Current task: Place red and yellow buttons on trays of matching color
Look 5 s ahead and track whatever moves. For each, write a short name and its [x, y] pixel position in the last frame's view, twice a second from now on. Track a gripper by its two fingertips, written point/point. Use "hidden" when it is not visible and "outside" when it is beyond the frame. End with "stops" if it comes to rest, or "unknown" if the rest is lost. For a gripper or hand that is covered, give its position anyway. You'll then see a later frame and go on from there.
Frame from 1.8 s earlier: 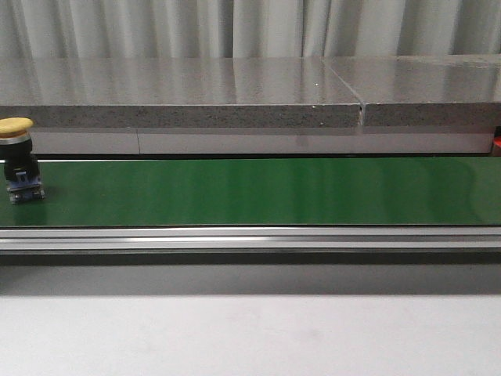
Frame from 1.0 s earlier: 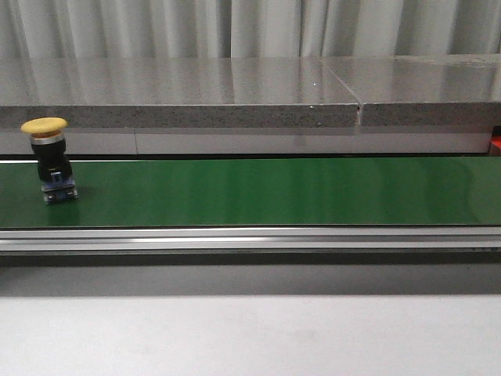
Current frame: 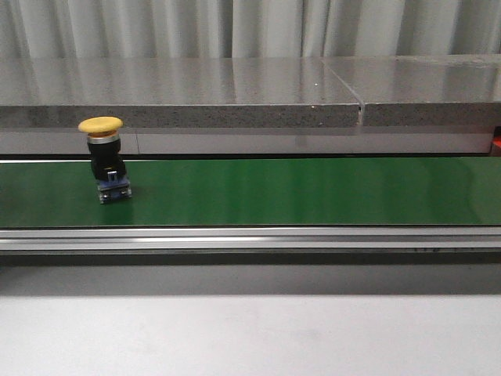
yellow push button: [106, 160] [133, 160] [159, 160] [182, 160] [206, 159] [231, 159] [251, 159] [268, 152] [317, 118] [456, 70] hidden
red push button: hidden hidden hidden [1, 171] [6, 159] [26, 158] [48, 158] [72, 158] [99, 157] [122, 157] [148, 157]
robot's right gripper: outside outside outside outside [400, 7]/[443, 8] [274, 72]/[329, 65] [225, 133]/[273, 123] [240, 138]/[268, 133] [283, 98]/[316, 99] [487, 31]/outside outside

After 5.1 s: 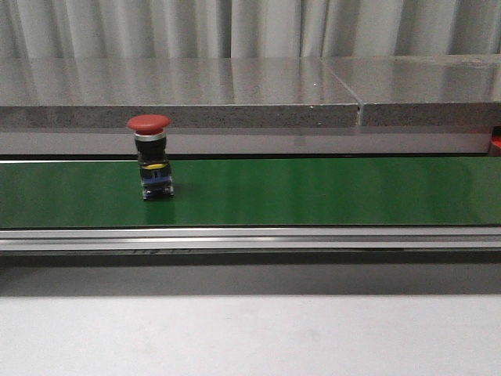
red push button: [153, 157] [177, 157] [201, 157] [225, 156] [249, 156] [274, 155] [298, 155] [321, 155] [335, 154] hidden hidden
robot's right gripper: outside outside outside outside outside outside [484, 44]/outside [352, 102]/[402, 101] [321, 128]/[357, 125] [355, 83]/[384, 84] outside

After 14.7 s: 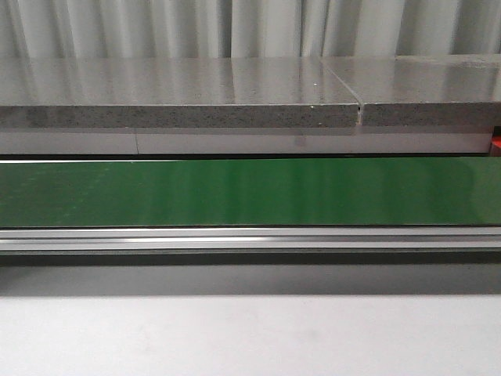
yellow push button: hidden hidden hidden hidden hidden hidden [21, 165] [42, 165] [64, 165] [89, 165] [115, 164]

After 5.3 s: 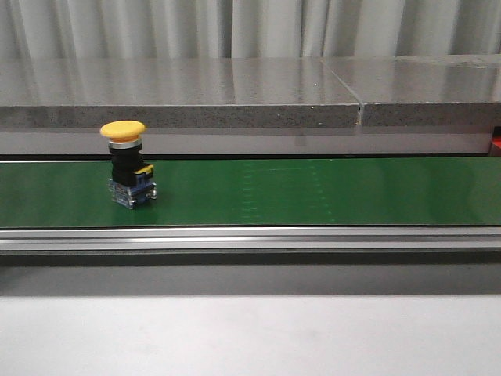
yellow push button: [129, 164] [153, 164] [177, 164] [201, 164] [225, 164] [250, 164] [264, 139] [302, 95] [413, 44] [496, 22] hidden
red push button: hidden hidden hidden [2, 163] [20, 162] [38, 161] [62, 161] [86, 161] [110, 160] [134, 160] [159, 160]
robot's right gripper: outside outside outside outside [343, 37]/[401, 34] [258, 111]/[301, 104] [249, 145]/[271, 138] [276, 72]/[303, 74] outside/[411, 1] outside outside

